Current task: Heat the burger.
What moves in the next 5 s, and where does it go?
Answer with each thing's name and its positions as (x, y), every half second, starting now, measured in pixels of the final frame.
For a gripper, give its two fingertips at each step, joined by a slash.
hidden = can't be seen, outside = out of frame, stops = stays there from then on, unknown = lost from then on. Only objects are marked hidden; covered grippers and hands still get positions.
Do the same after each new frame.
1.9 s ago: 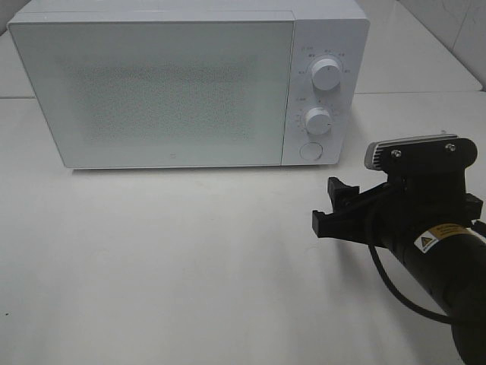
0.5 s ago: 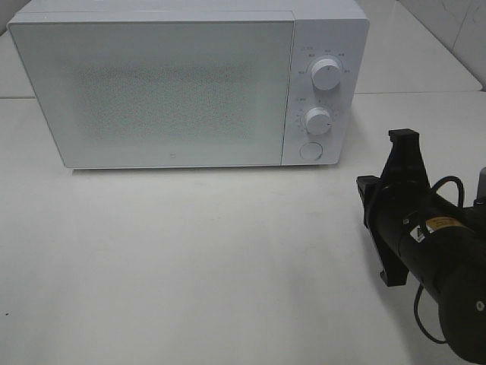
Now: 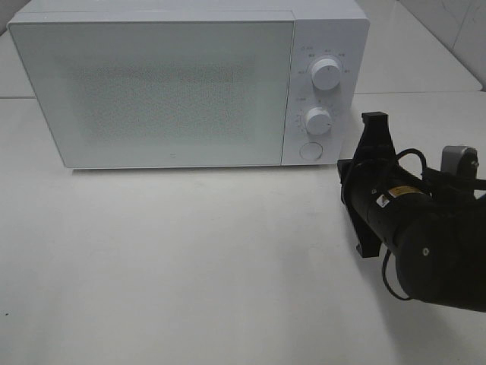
white microwave door: (161, 93) (161, 93) (161, 93) (161, 93) (161, 93) (155, 113) (124, 142) (97, 161) (91, 165) stops
right gripper: (341, 162)/(341, 168) (320, 157)/(320, 163) (313, 152)/(313, 157) (312, 151)/(312, 156) (311, 149)/(311, 155) (309, 148)/(309, 153) (308, 147)/(308, 152) (307, 147)/(307, 153) (307, 153)/(307, 159) (308, 163)/(309, 169) (308, 173)/(310, 179)

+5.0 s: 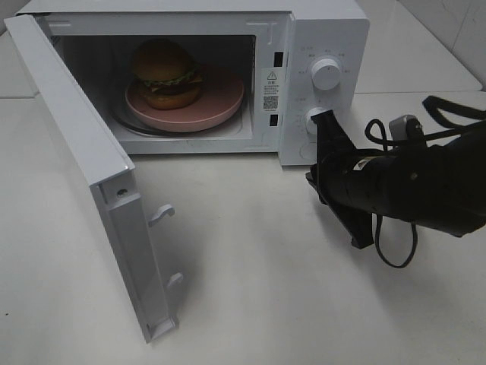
right gripper: (308, 173)/(310, 179) (305, 195)/(308, 199) (304, 202)/(308, 207) (327, 195)/(334, 201) (332, 181)/(343, 202) (318, 147)/(328, 198) (273, 119)/(283, 173) (232, 100)/(240, 152) (199, 92)/(204, 143) (185, 89)/(190, 141) (178, 90)/(183, 139)

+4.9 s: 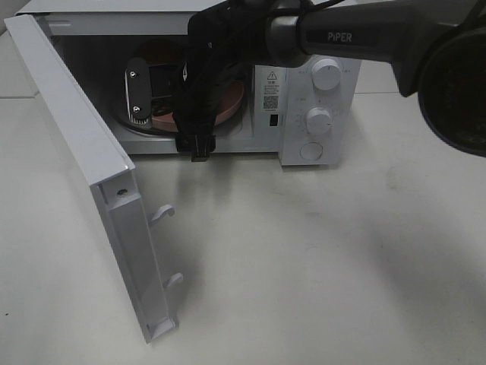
pink plate: (185, 98) (185, 98) (185, 97) (184, 98) (184, 107) (187, 119) (194, 129) (214, 144) (242, 153) (274, 164) (316, 175)
burger: (166, 75) (166, 75) (166, 73) (165, 74) (162, 85) (161, 101) (166, 116) (183, 128) (210, 135) (239, 139) (280, 143)
right gripper: (176, 88)/(181, 140) (185, 95)/(190, 137) (185, 115)/(187, 129) (183, 120)/(185, 130) (189, 130)/(192, 140) (199, 141)/(204, 152) (211, 154)/(216, 165) (237, 172)/(241, 184) (271, 188)/(276, 202) (306, 206)/(312, 221) (351, 224)/(358, 240)

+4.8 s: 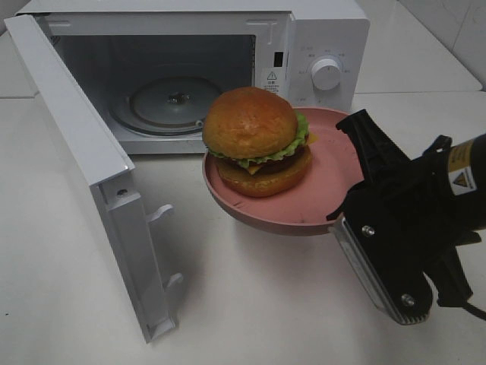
pink plate: (292, 170) (350, 182) (408, 193) (447, 183) (471, 165) hidden hidden hidden (481, 242) (478, 237) (475, 234)
burger: (257, 141) (314, 146) (371, 151) hidden hidden hidden hidden hidden hidden hidden hidden
right gripper: (327, 217)/(334, 232) (386, 234)/(394, 251) (444, 251)/(453, 270) outside outside outside outside outside (465, 228)/(453, 246) (465, 237)/(448, 254) (466, 234)/(431, 251)

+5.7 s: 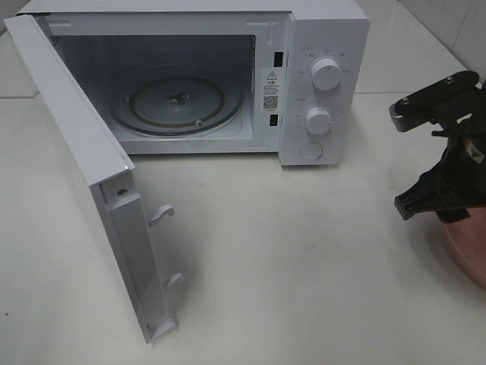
right gripper: (472, 207)/(448, 221) (468, 222)/(428, 221) (471, 235)/(425, 231) outside outside outside outside outside outside outside outside

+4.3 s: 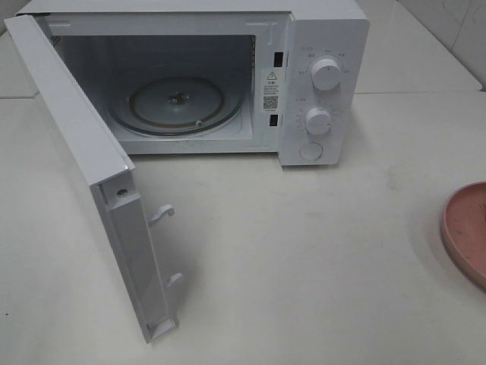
white microwave door: (91, 165) (91, 165) (91, 165) (91, 165) (91, 165) (91, 165) (103, 157) (141, 131) (156, 109) (161, 95) (161, 93)
left gripper: outside outside outside outside outside (17, 121)/(23, 125) (50, 124)/(55, 128) (106, 112)/(111, 116) (150, 87)/(155, 91) (190, 72)/(196, 75) (210, 75)/(216, 77)

